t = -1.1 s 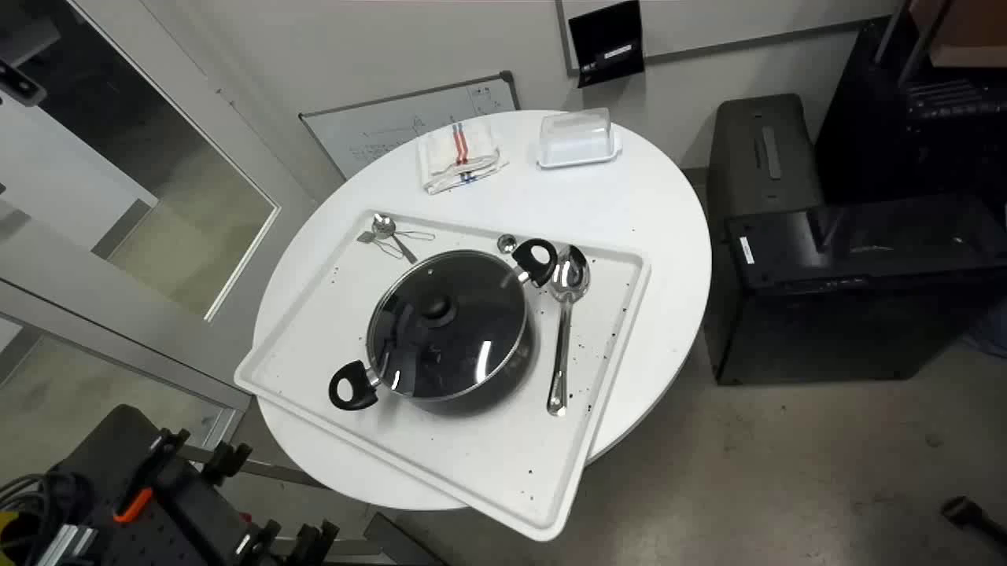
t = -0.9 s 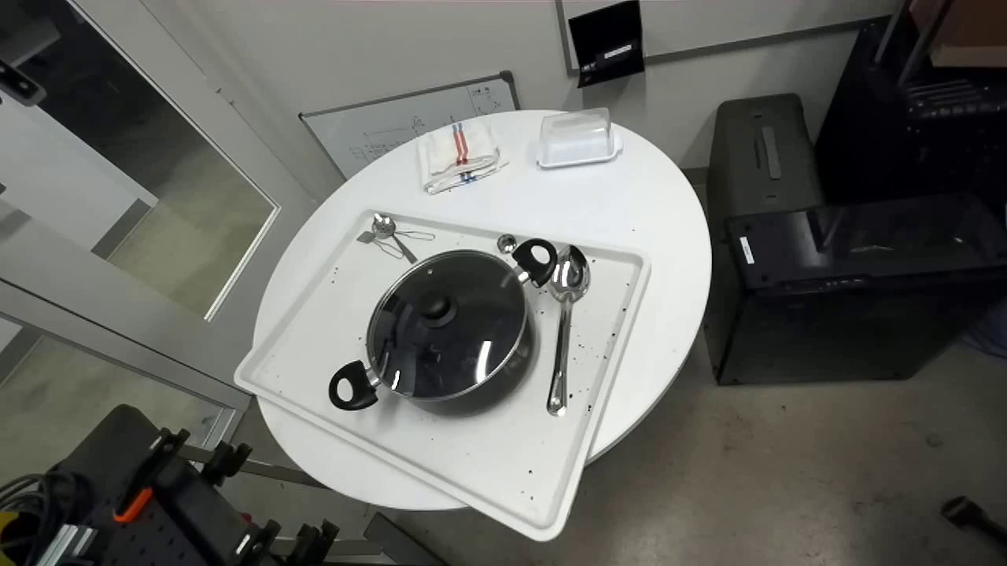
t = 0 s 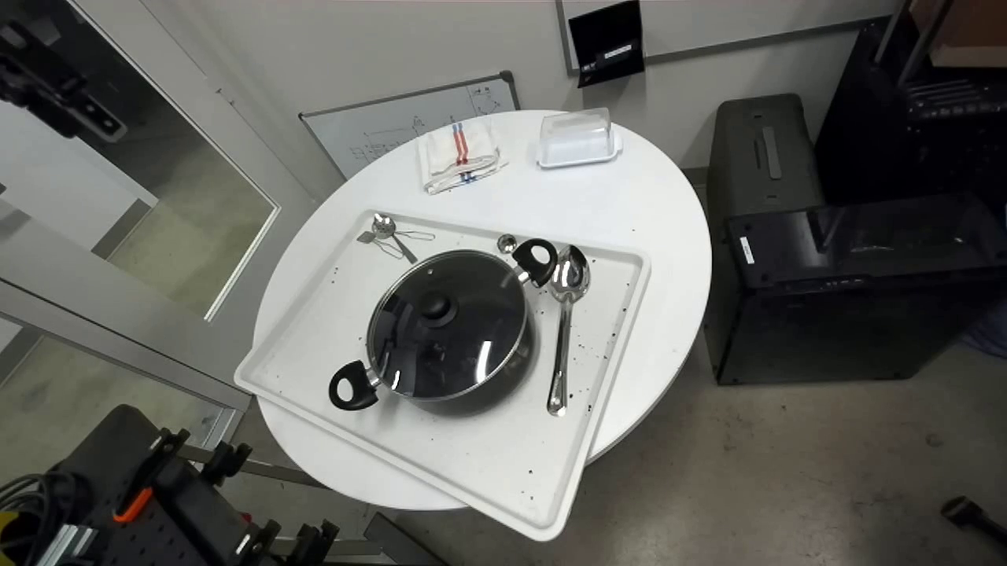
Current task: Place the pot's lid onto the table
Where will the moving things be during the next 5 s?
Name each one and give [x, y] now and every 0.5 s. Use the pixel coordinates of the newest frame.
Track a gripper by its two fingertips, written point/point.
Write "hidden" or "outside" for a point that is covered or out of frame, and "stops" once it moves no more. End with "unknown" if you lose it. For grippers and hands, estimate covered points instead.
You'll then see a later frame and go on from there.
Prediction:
glass pot lid with black knob: [447, 324] [447, 324] [447, 324] [447, 324] [447, 324] [447, 324] [447, 324] [447, 323] [443, 318] [424, 302] [388, 289]
gripper: [122, 134]/[85, 133] [242, 181]/[206, 165] [333, 236]/[302, 208] [388, 286]/[365, 253] [419, 317]/[402, 280] [436, 326]/[421, 287] [437, 327]/[424, 289] [439, 321]/[431, 300] [436, 319]/[429, 298] [414, 294]/[406, 274] [383, 281]/[372, 266]

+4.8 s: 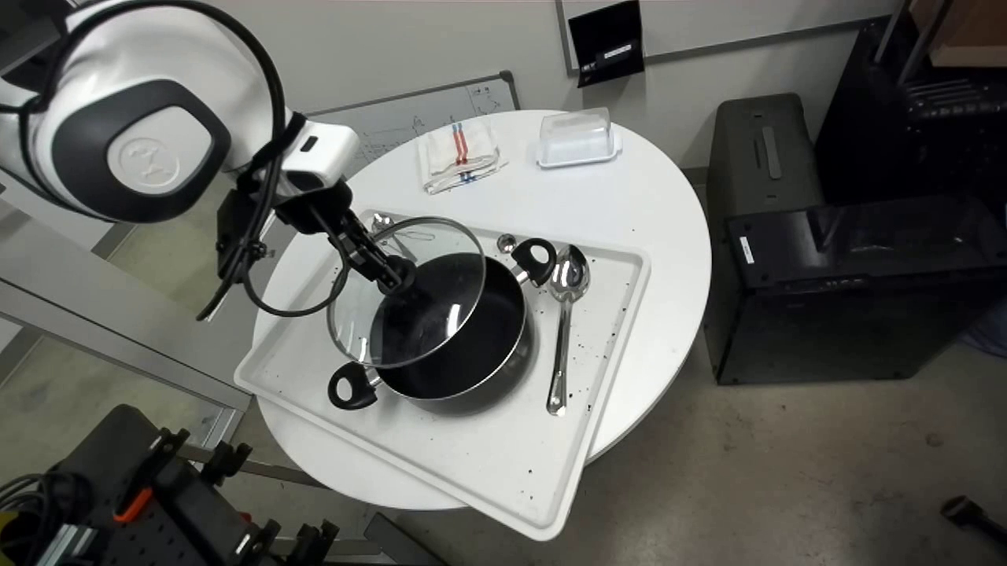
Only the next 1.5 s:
glass pot lid with black knob: [406, 292] [362, 284] [335, 285] [338, 298]
gripper: [397, 286]/[387, 268] [354, 273]/[342, 263] [315, 271]/[302, 266] [329, 284]/[315, 280]

